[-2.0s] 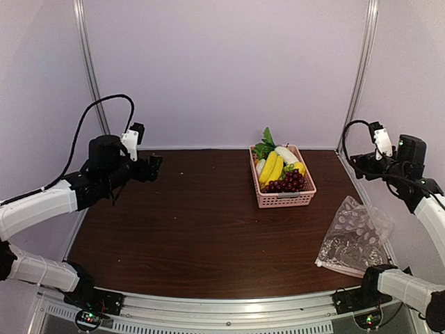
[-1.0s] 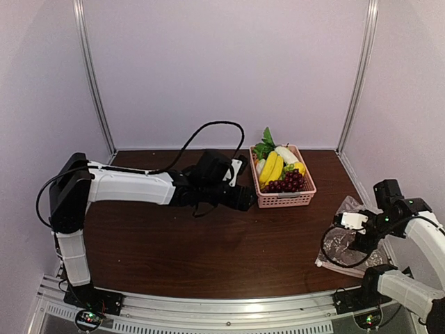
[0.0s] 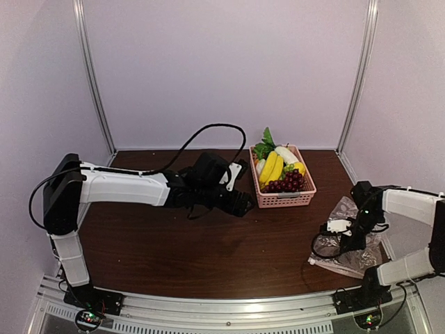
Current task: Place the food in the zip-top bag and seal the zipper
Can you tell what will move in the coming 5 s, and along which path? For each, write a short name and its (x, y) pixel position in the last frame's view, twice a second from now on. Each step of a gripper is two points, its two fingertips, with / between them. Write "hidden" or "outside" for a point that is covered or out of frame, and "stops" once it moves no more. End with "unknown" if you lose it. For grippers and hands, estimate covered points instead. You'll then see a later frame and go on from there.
clear zip-top bag: (348, 241) (323, 246) (303, 248) (301, 247) (301, 246) (301, 246) (301, 246) (302, 244) (299, 234) (263, 191) (184, 155)
robot's left gripper: (236, 197)/(254, 206) (211, 190)/(228, 202) (193, 185)/(208, 203) (244, 218)/(248, 248) (278, 251)/(274, 269) (284, 266)/(280, 275) (283, 268)/(282, 269) (282, 265)/(281, 269) (279, 253)/(279, 254) (198, 169)/(198, 170) (125, 134)/(125, 134)
robot's right gripper: (341, 252)/(341, 246) (306, 250)/(306, 249) (273, 243)/(271, 239) (320, 227)/(328, 203) (329, 207)/(348, 185) (329, 207)/(348, 185) (329, 207)/(347, 186) (328, 208)/(347, 186) (321, 198)/(338, 180) (306, 179)/(311, 171) (286, 201)/(287, 197)

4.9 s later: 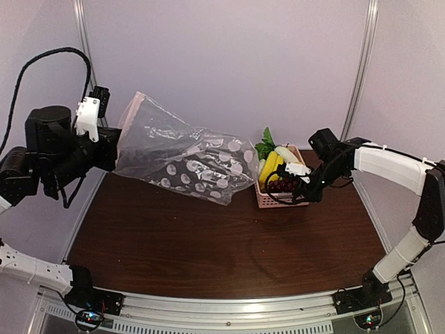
clear zip-top bag: (182, 154) (191, 155) (199, 162) (206, 165) (211, 165) (216, 164) (227, 167) (218, 169) (210, 175) (212, 171) (216, 165)
pink plastic basket: (282, 178) (282, 178) (283, 179) (288, 183) (299, 192) (310, 201) (316, 207) stops
red grape bunch: (286, 184) (286, 184) (287, 185) (293, 189) (304, 201) (314, 212) (320, 219) stops
yellow bananas: (271, 169) (271, 169) (271, 170) (277, 174) (288, 183) (300, 193) (307, 199) stops
yellow pear: (298, 168) hidden hidden hidden hidden hidden (333, 201) stops
robot's left gripper: (123, 132)/(123, 132) (159, 150)/(159, 150) (165, 157)/(166, 157) (164, 154)/(165, 154) (156, 150)/(157, 150) (172, 153)/(172, 153) (208, 164)/(208, 164) (214, 160)/(214, 160) (212, 164)/(212, 163) (185, 172)/(185, 172) (186, 172)/(208, 167)
robot's right gripper: (293, 201)/(294, 196) (275, 200)/(276, 193) (277, 202)/(278, 194) (289, 206)/(289, 203) (307, 229)/(307, 227) (288, 200)/(288, 183) (230, 164)/(239, 148) (216, 147)/(235, 133) (221, 156)/(232, 149) (234, 151)/(234, 151) (226, 152)/(226, 152)

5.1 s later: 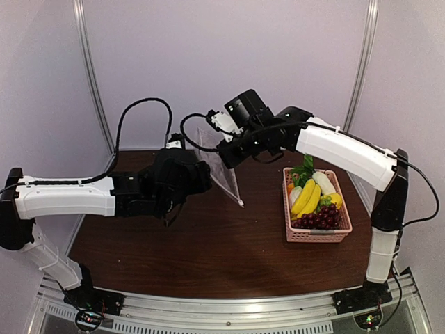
clear zip-top bag: (216, 165) (216, 172) (214, 171) (202, 173) (196, 165) (192, 159) (219, 183) (223, 171) (218, 162) (219, 168) (214, 163)
red grape bunch: (320, 219) (320, 219) (320, 219) (320, 219) (320, 219) (320, 219) (320, 219) (320, 219) (320, 219) (321, 215) (324, 203)
robot's left gripper: (186, 172)/(208, 167) (194, 171)/(218, 167) (197, 171)/(209, 167) (176, 163)/(176, 163) (183, 155)/(183, 155) (167, 136)/(167, 136) (217, 176)/(217, 176) (218, 176)/(218, 176) (208, 164)/(208, 164) (211, 169)/(212, 169) (195, 152)/(195, 152)
robot's right gripper: (222, 154)/(222, 154) (222, 155)/(222, 155) (222, 155)/(222, 155) (232, 160)/(232, 160) (215, 170)/(231, 154) (300, 160)/(314, 144) (313, 177)/(323, 169) (327, 202)/(335, 189) (329, 214)/(335, 204) (331, 205)/(332, 203) (330, 185)/(330, 184)

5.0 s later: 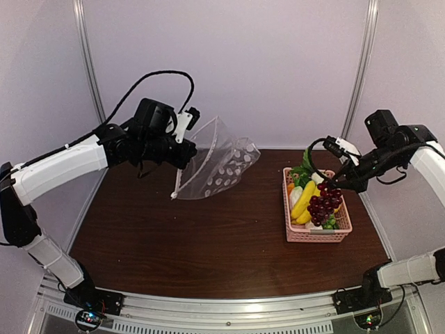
clear zip-top bag: (213, 163) (220, 185) (240, 191) (246, 189) (247, 191) (247, 193) (248, 190) (252, 188) (248, 186) (244, 185) (240, 181)
red grape bunch: (324, 202) (303, 172) (287, 149) (272, 157) (268, 176) (268, 188) (261, 195) (259, 197) (252, 199) (247, 198) (244, 192)
robot's left gripper: (195, 152)/(195, 152) (227, 181)/(227, 181) (251, 185)/(251, 185) (256, 182)/(256, 182) (258, 182)/(258, 182) (258, 179)/(258, 179) (256, 174)/(256, 174) (260, 168)/(260, 168) (257, 170)/(257, 170) (254, 165)/(254, 165) (247, 154)/(247, 154)
robot's right gripper: (330, 185)/(330, 184) (314, 151)/(314, 150) (301, 127)/(301, 126) (281, 136)/(281, 135) (273, 153)/(273, 152) (277, 166)/(277, 166) (265, 177)/(265, 176) (261, 179)/(262, 175) (269, 175)/(272, 161) (270, 195)/(274, 185) (261, 191)/(267, 184)

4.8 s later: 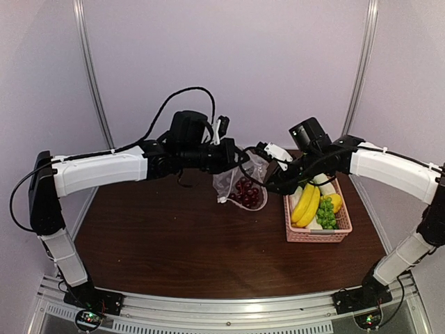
clear zip-top bag: (241, 181) (236, 180) (235, 180) (231, 180) (245, 157) (231, 166) (228, 164) (209, 164) (214, 179) (217, 187) (216, 187)
red grape bunch: (245, 193) (242, 192) (241, 191) (241, 191) (246, 167) (224, 187) (221, 189) (198, 186) (199, 194) (200, 200) (200, 200)
robot's left gripper: (248, 158)/(248, 158) (243, 156)/(243, 156) (241, 155)/(241, 155) (240, 158)/(240, 158) (231, 145)/(231, 145) (211, 143)/(211, 143) (212, 139)/(212, 139) (207, 138)/(207, 138) (222, 170)/(222, 170) stops
robot's right gripper: (264, 188)/(270, 180) (265, 179)/(271, 170) (260, 195)/(265, 189) (258, 190)/(258, 190) (258, 142)/(258, 142) (260, 150)/(260, 150) (264, 152)/(272, 145) (313, 183)/(322, 174) (320, 199)/(329, 189) (320, 200)/(327, 192) (321, 199)/(322, 199)

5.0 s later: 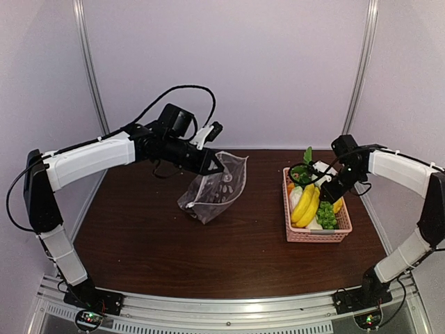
clear zip-top bag: (216, 187) (216, 186) (220, 184) (225, 182) (228, 183) (231, 183) (232, 184) (232, 187) (232, 189) stops
red grape bunch: (200, 200) (200, 200) (203, 199) (206, 200) (211, 201) (215, 202) (216, 203) (217, 205) stops
green grape bunch: (326, 214) (327, 205) (315, 168) (287, 142) (258, 148) (247, 171) (238, 197) (238, 203) (237, 206) stops
yellow pear: (334, 204) (332, 205) (329, 213) (332, 218) (334, 221) stops
robot's left gripper: (222, 170)/(222, 170) (221, 169)/(221, 169) (229, 163)/(229, 163) (238, 159)/(238, 159) (242, 157)/(242, 157) (243, 157)/(243, 157) (242, 157)/(242, 157) (241, 162)/(241, 162) (236, 182)/(236, 182) (234, 175)/(234, 175) (233, 177)/(233, 177)
robot's right gripper: (322, 199)/(322, 198) (324, 184)/(324, 184) (316, 144)/(316, 144) (294, 105)/(294, 105) (254, 124)/(254, 124) (247, 139)/(247, 138) (254, 145)/(260, 133) (300, 162)/(307, 154) (314, 177)/(325, 169) (313, 185)/(325, 177) (314, 188)/(326, 180)

